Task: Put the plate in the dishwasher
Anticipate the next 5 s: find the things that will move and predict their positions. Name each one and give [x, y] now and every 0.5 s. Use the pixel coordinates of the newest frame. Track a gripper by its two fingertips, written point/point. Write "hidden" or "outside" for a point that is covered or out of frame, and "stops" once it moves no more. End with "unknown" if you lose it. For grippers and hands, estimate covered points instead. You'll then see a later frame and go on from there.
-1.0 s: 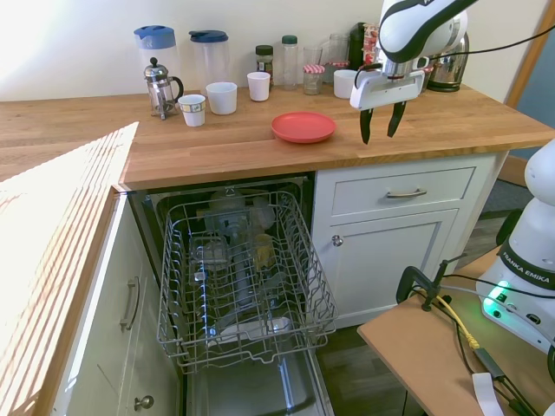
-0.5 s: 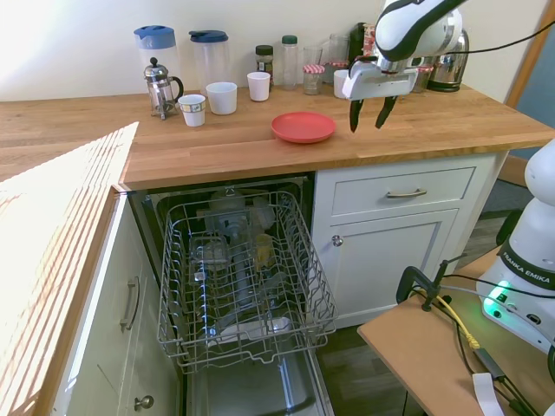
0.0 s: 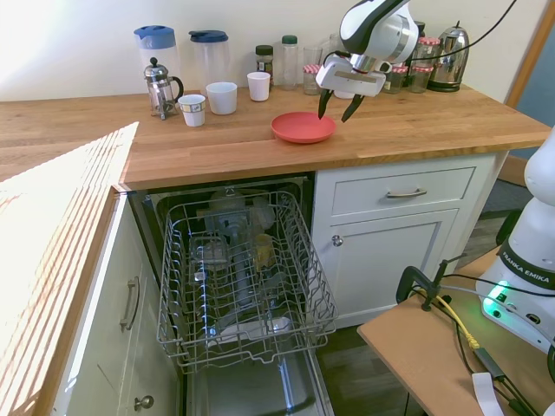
red plate: [304, 127] [302, 127] [301, 126] [301, 124] [293, 120] [235, 93] [220, 181] [223, 238] [229, 277] [235, 295] [237, 302]
gripper: [346, 118]/[323, 116] [335, 120]/[313, 117] [331, 124]/[317, 122] [327, 126]/[323, 125] [331, 105]/[331, 105] [261, 61]/[261, 61] [224, 127]/[224, 127] [211, 198]/[211, 198] [195, 246]/[195, 246] [203, 269]/[203, 269] [206, 270]/[209, 277]

